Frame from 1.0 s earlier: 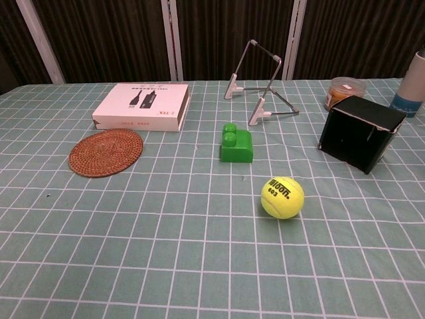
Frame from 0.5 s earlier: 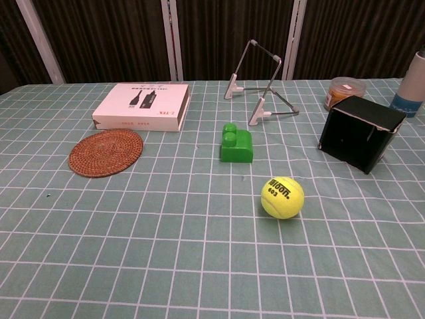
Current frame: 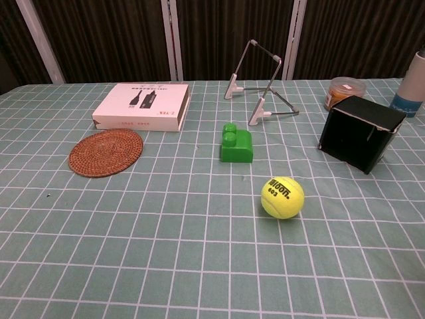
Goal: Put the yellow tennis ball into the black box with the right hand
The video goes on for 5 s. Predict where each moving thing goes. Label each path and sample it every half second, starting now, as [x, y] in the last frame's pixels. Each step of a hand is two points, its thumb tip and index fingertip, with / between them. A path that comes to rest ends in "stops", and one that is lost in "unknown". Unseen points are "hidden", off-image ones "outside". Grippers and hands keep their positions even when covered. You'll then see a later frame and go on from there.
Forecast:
yellow tennis ball: [282, 197] [282, 197] [282, 197] [282, 197] [282, 197] [282, 187] [285, 184] [288, 180] [292, 169] [309, 158] [325, 150]
black and silver robot hand: outside [357, 274]/[351, 273] [294, 267]/[272, 266] [278, 255]/[246, 222] [286, 241]/[255, 202] [289, 227]/[261, 187] [282, 216]/[259, 174] [272, 190]/[254, 156] [276, 170]/[263, 139] [284, 151]/[276, 126] [293, 143]/[285, 119]

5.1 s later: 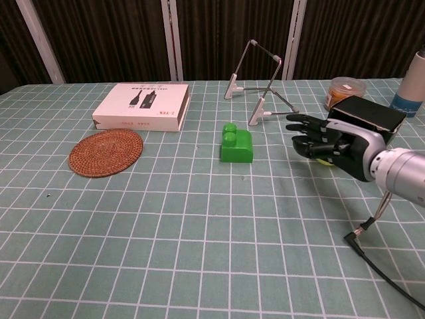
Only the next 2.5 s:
yellow tennis ball: [328, 149] hidden [355, 141] stops
black and silver robot hand: [295, 141]/[287, 118] [321, 154]/[308, 130] [337, 160]/[321, 135] [343, 168]/[323, 138] [328, 187]/[298, 144] outside

